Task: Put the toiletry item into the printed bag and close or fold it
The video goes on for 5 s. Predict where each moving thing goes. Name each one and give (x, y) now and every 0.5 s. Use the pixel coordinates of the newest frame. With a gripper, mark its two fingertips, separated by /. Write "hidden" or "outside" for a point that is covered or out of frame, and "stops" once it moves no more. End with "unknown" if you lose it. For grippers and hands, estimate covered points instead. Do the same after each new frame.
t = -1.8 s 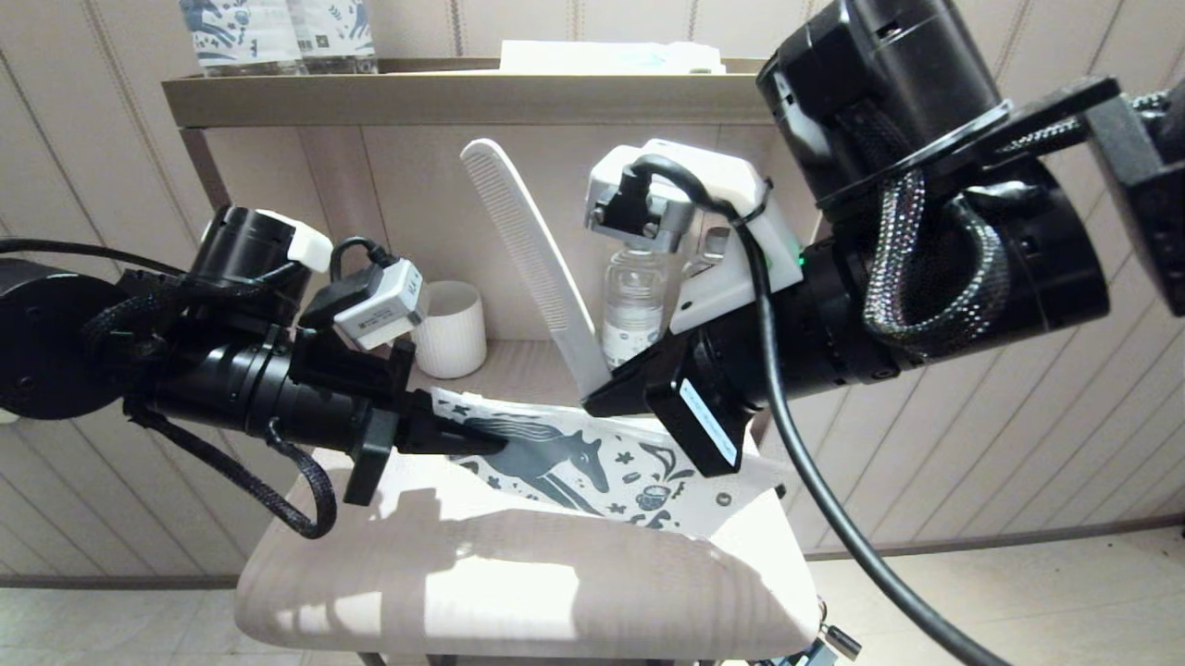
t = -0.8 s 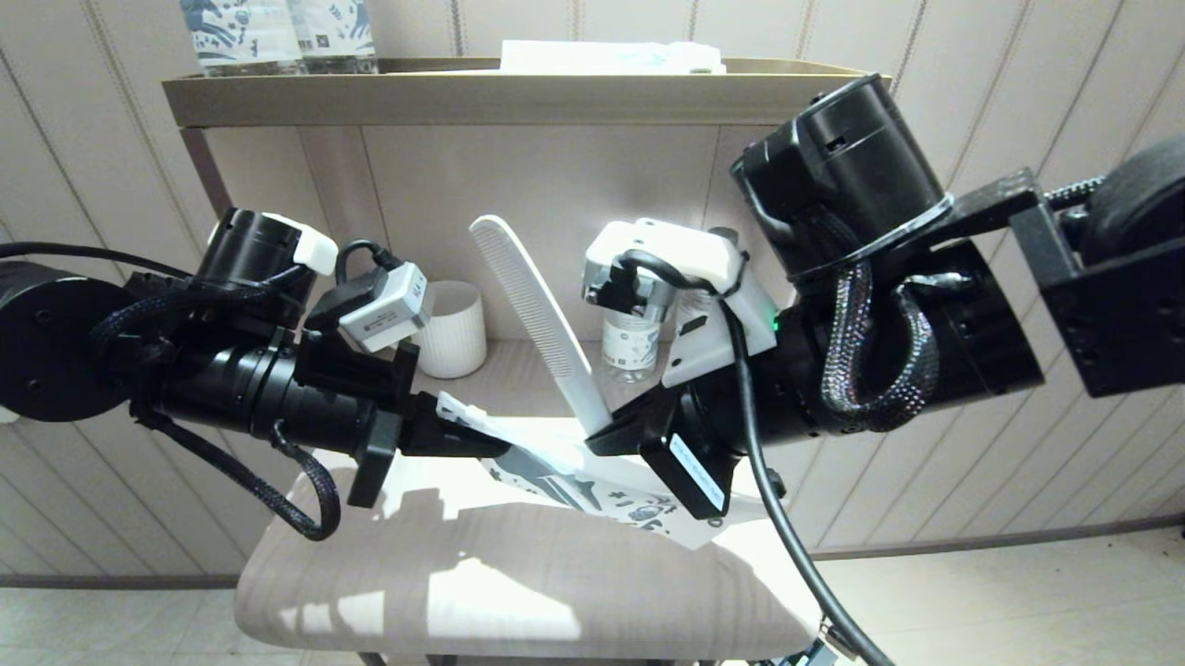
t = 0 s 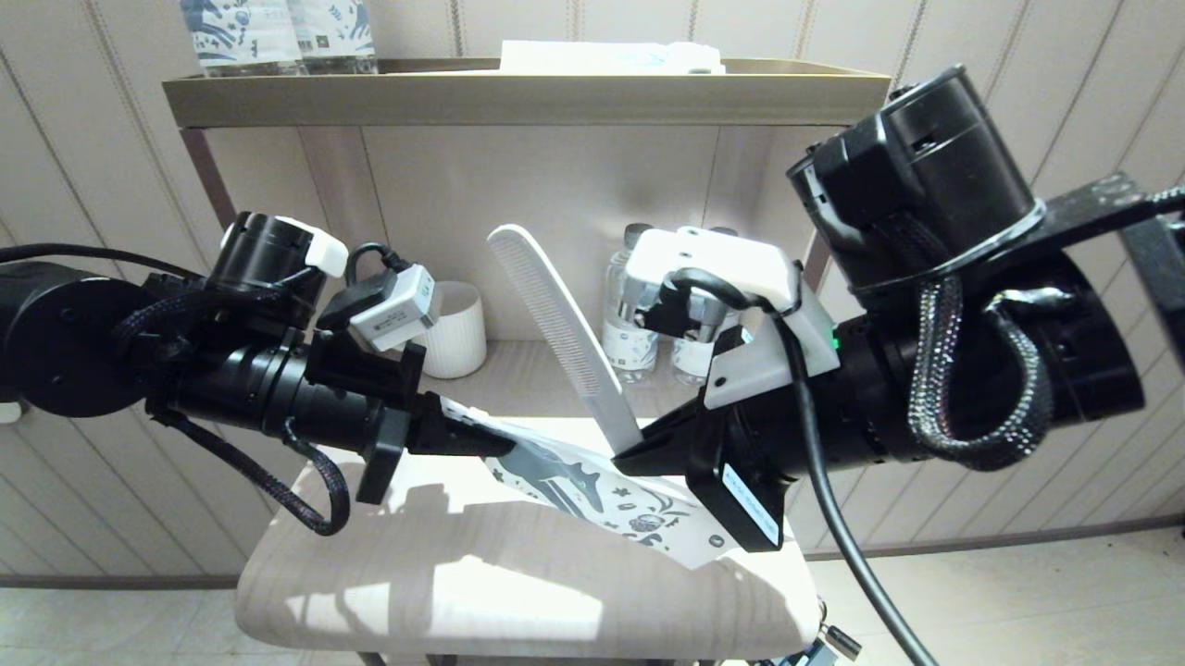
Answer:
white comb: (570, 352) (573, 368) (573, 363) (572, 356) (570, 354) (575, 388) (588, 407) (604, 422) (620, 436) (620, 437) hidden
horse-printed zip bag: (602, 487) (600, 482) (603, 483) (607, 482) (607, 478) (600, 480) (599, 479) (600, 478) (602, 476) (605, 475) (608, 463)
robot's right gripper: (616, 463)/(618, 457) (614, 474)/(616, 468) (615, 468)/(617, 463) (609, 453)/(611, 447) (609, 455)/(611, 449) (614, 477)/(616, 472) (648, 502)/(650, 496) (672, 525)/(673, 519) (672, 517)/(674, 511) (669, 525)/(676, 498) (654, 550)/(677, 463)

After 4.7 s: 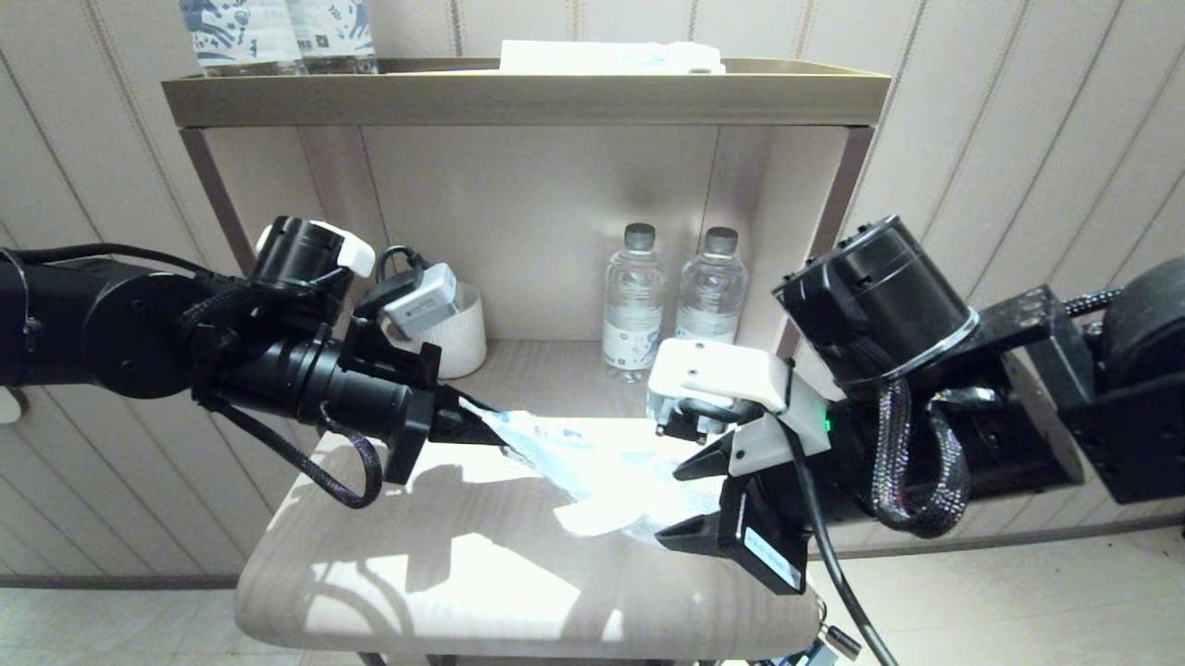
horse-printed zip bag: (607, 474) (609, 453) (614, 464) (618, 475) (598, 433) (602, 435) (619, 426) (638, 410) (654, 386) (658, 399) (649, 423)
robot's left gripper: (520, 427)/(520, 429) (521, 431)/(521, 433) (522, 436)/(523, 437) (518, 433)/(518, 434) (507, 406)/(507, 407) (505, 407)/(505, 409) (513, 410)/(514, 411) (534, 392)/(535, 393) (555, 357)/(556, 359) (548, 374)/(549, 375) (528, 390)/(529, 391)
robot's right gripper: (661, 541)/(677, 479) (648, 539)/(678, 438) (645, 514)/(682, 403) (686, 467)/(718, 385) (711, 460)/(712, 456) (717, 439)/(718, 435) (639, 356)/(641, 354) (557, 348)/(559, 346) (529, 349)/(532, 347) stops

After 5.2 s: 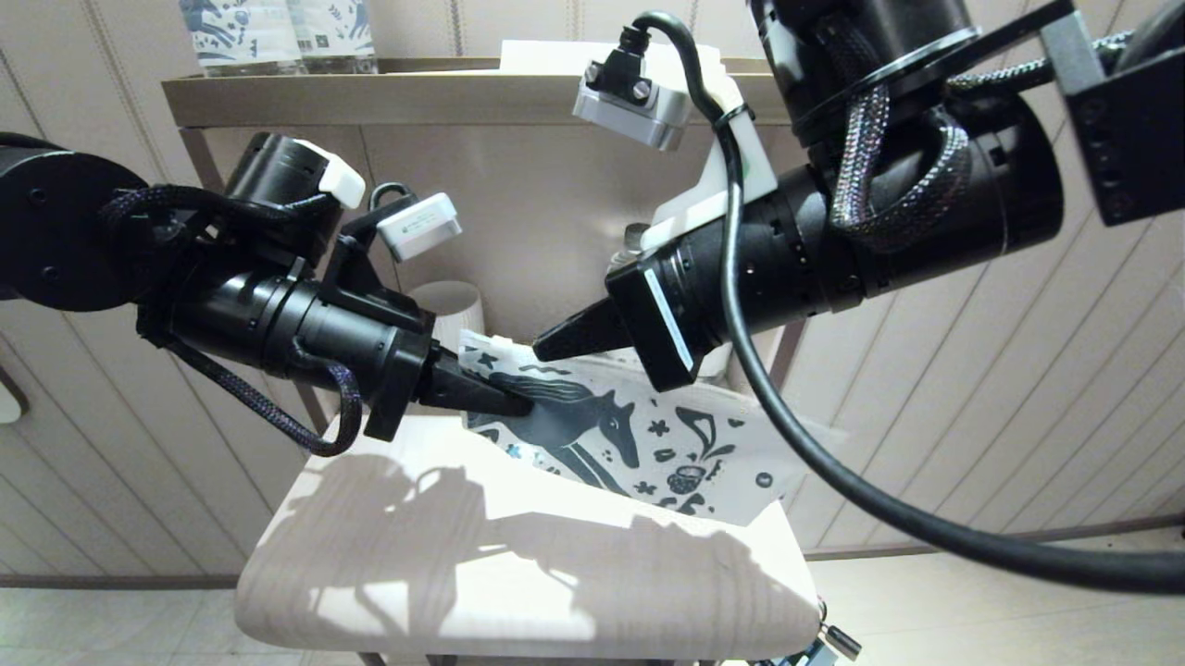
horse-printed zip bag: (643, 433) (642, 444) (641, 450) (641, 451) (641, 451) (643, 451) (645, 454) (646, 461) (646, 464) stops
robot's left gripper: (525, 399)/(526, 400) (526, 405)/(526, 407) (527, 411)/(528, 412) (527, 411)/(527, 412) (527, 412)/(527, 413) (527, 410)/(528, 412) (529, 415)/(529, 416) (528, 421)/(528, 422) (526, 422)/(526, 423) stops
robot's right gripper: (533, 350)/(536, 347) (540, 360)/(542, 358) (538, 357)/(541, 355) (541, 360)/(543, 358) (531, 352)/(533, 349) (527, 358)/(530, 355) (518, 375)/(539, 350) (475, 399)/(533, 331) (472, 404)/(522, 347) (459, 424)/(528, 344) (458, 437)/(532, 346)

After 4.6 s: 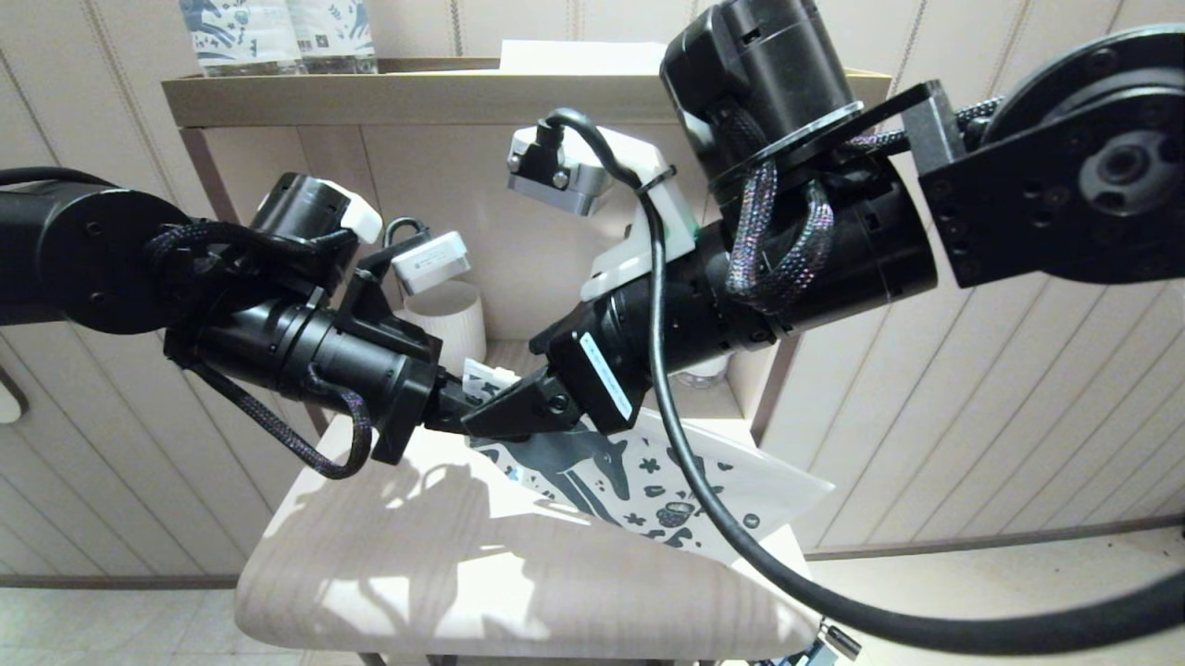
horse-printed zip bag: (644, 470) (643, 473) (643, 476) (645, 477) (626, 447) (601, 426) (611, 427) (620, 425) (624, 432) stops
robot's left gripper: (526, 425)/(526, 427) (526, 431)/(526, 432) (525, 431)/(525, 433) (524, 441)/(524, 442) (523, 425)/(524, 426) (497, 419)/(497, 421) (517, 422)/(517, 424) (519, 424)/(519, 426) stops
robot's right gripper: (458, 426)/(528, 344) (456, 437)/(532, 346) (468, 414)/(516, 358) (486, 403)/(488, 400) (511, 363)/(513, 360) (500, 350)/(503, 347) (493, 358)/(496, 356) (475, 375)/(507, 339) (452, 399)/(514, 328) (445, 420)/(516, 335) (459, 405)/(503, 352)

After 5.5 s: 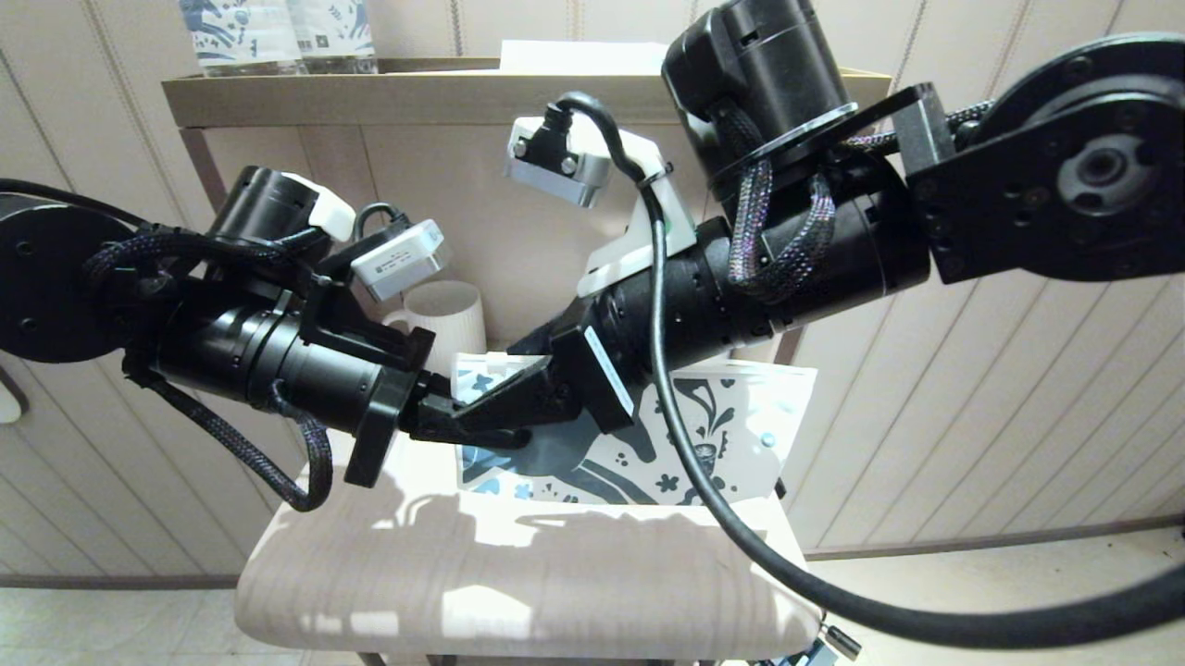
horse-printed zip bag: (629, 431) (629, 431) (640, 442) (653, 456) (650, 461) (647, 465) (644, 467) (638, 467) (633, 464) (630, 458) (618, 449)
robot's right gripper: (449, 422)/(505, 353) (439, 428)/(508, 344) (459, 413)/(507, 354) (484, 382)/(489, 377) (508, 388)/(512, 383) (570, 399)/(573, 394) (677, 416)/(679, 411) (763, 453)/(765, 448) (786, 463)/(787, 458) (756, 436)/(758, 432) (727, 437)/(734, 421)

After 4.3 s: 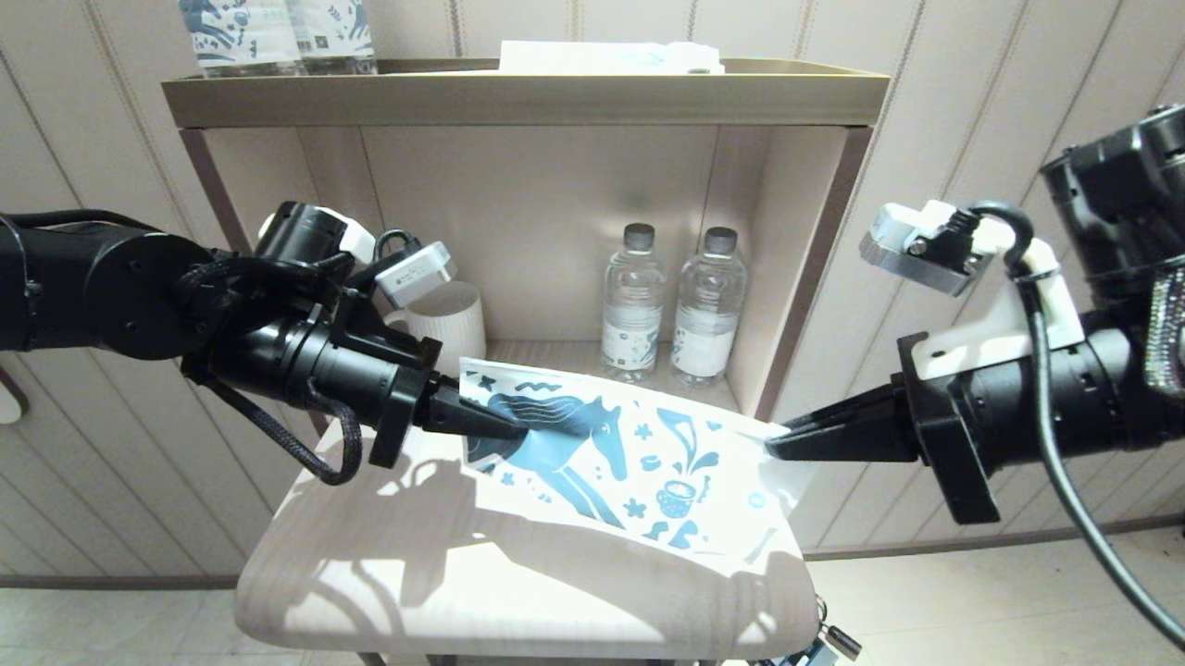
horse-printed zip bag: (633, 461) (622, 452) (611, 443) (601, 435) (593, 434) (587, 428) (581, 419) (572, 428) (564, 441) stops
robot's left gripper: (522, 423)/(522, 425) (520, 419)/(520, 420) (518, 420)/(518, 421) (503, 412)/(503, 413) (501, 415)/(501, 416) (503, 407)/(503, 408) (501, 406)/(502, 407) (491, 396)/(495, 404) (478, 384)/(488, 410) (412, 360)/(422, 394) (268, 400)/(269, 402)
robot's right gripper: (769, 445)/(770, 440) (738, 435)/(739, 431) (710, 450)/(730, 406) (729, 422)/(763, 358) (781, 416)/(854, 341) (861, 425)/(886, 394) (888, 429)/(891, 426) (887, 437)/(889, 434) (886, 445)/(888, 442) (891, 426)/(893, 423) (976, 418)/(978, 415)

